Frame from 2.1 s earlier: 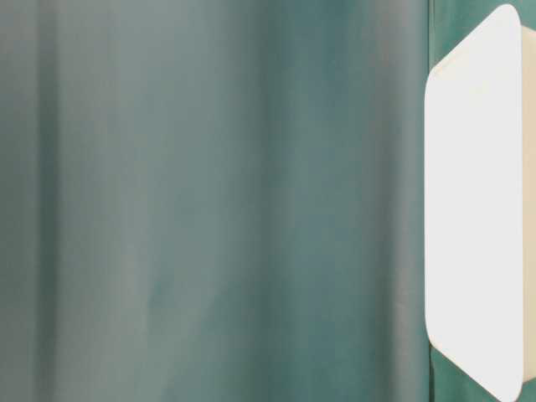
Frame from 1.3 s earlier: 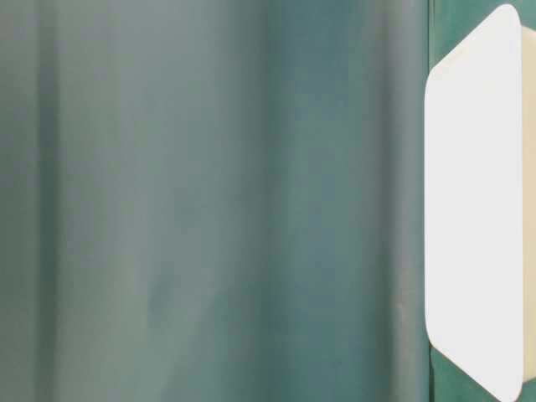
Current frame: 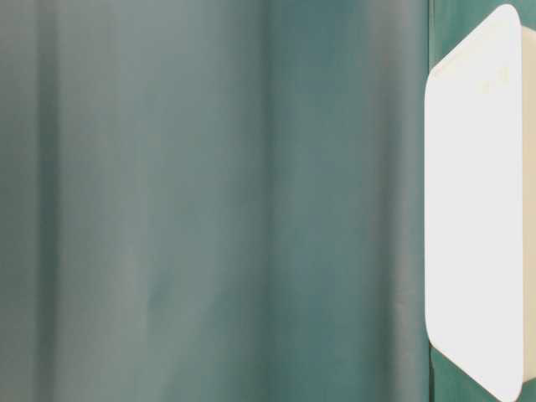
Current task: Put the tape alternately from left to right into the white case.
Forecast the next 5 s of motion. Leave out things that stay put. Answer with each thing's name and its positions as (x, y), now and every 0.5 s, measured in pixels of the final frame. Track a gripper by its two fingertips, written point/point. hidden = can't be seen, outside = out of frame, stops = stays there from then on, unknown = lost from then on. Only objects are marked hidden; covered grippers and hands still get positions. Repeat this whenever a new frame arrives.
right gripper: outside (347, 20)/(360, 0) (372, 26)/(387, 0) (397, 32)/(415, 0) (450, 31)/(481, 0) (491, 76)/(526, 38) (528, 107)/(534, 82) outside outside outside outside

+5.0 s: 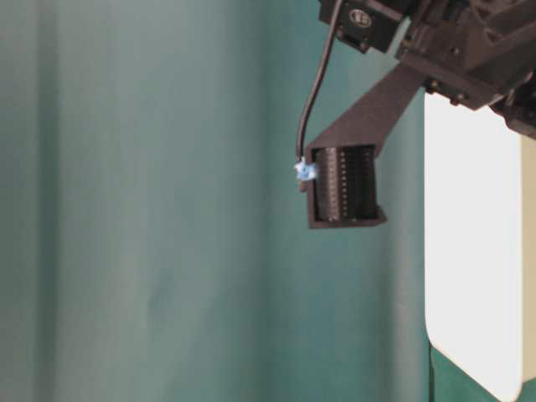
blue tape roll: hidden hidden hidden hidden (494, 90) (463, 98) (450, 105) (465, 106) (485, 104) (508, 102) (510, 102)
right gripper: outside outside outside outside (471, 104)/(483, 100) (446, 107)/(454, 104) (439, 109)/(444, 108) (456, 109)/(461, 108) (468, 108)/(474, 106) (474, 106)/(483, 104) (450, 103)/(467, 102)

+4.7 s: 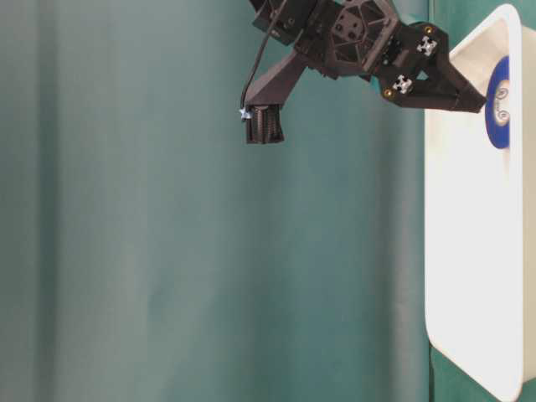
right gripper: (476, 106)/(486, 105) (434, 100)/(454, 101) (419, 93)/(447, 84) (442, 75)/(477, 47) (456, 67)/(495, 29) (460, 68)/(499, 31) (469, 69)/(510, 32) (479, 69)/(521, 32) (482, 68)/(525, 31) (485, 65)/(528, 28) (487, 64)/(529, 27)

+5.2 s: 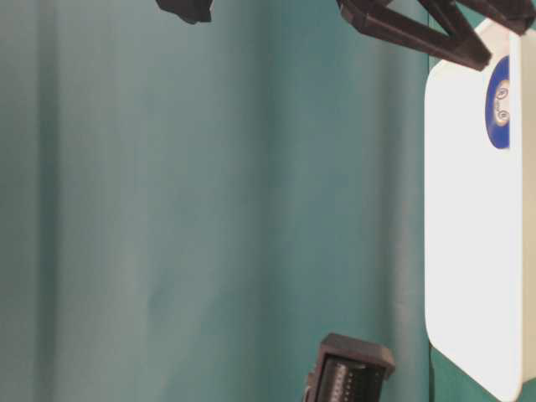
yellow tape roll: hidden hidden hidden (488, 394) (430, 348) (443, 329) (469, 309) (485, 305) (498, 305) (508, 306) (508, 306)
left gripper: outside outside outside (462, 392)/(473, 398) (413, 346)/(419, 347) (428, 329)/(433, 329) (455, 311)/(460, 310) (461, 308)/(467, 309) (460, 311)/(467, 313) (458, 317)/(468, 322) (455, 339)/(474, 355)

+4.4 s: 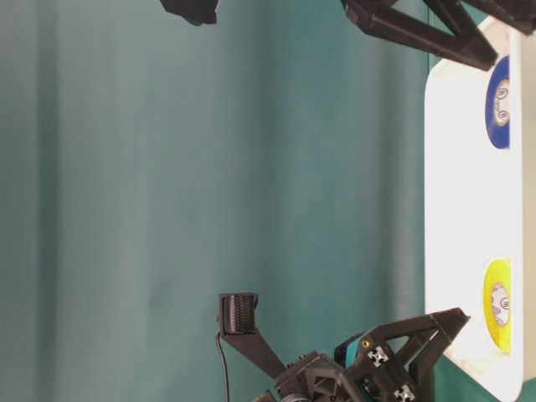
right gripper: (492, 64)/(534, 27) (492, 64)/(534, 27) (492, 64)/(534, 27) (502, 51)/(534, 21) (527, 19)/(534, 6) outside outside outside outside outside (531, 47)/(534, 31)
left gripper: (459, 312)/(467, 316) (456, 334)/(473, 349) (452, 356)/(478, 382) (451, 369)/(482, 400) (453, 369)/(484, 400) (453, 369)/(484, 400) (456, 370)/(486, 400) (459, 374)/(490, 400) stops

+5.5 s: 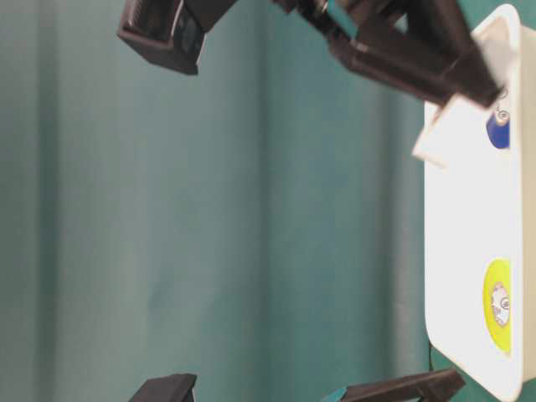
white tape roll: (465, 102) (412, 112) (424, 101) (436, 105) (452, 111) (468, 118) stops
right gripper: (467, 97)/(495, 99) (415, 116)/(431, 122) (430, 106)/(443, 113) (440, 113)/(454, 119) (446, 116)/(457, 120) (451, 120)/(461, 122) (445, 112)/(458, 117) (422, 99)/(448, 100) (447, 98)/(480, 82) (466, 87)/(506, 61) (478, 80)/(522, 47)
left gripper: (461, 376)/(492, 400) (462, 377)/(493, 400) (463, 378)/(494, 400) (466, 379)/(497, 400) (466, 379)/(497, 400) (466, 379)/(497, 400) (466, 380)/(497, 400) (466, 380)/(497, 400) (466, 381)/(497, 400) (471, 384)/(502, 400) (473, 386)/(504, 400)

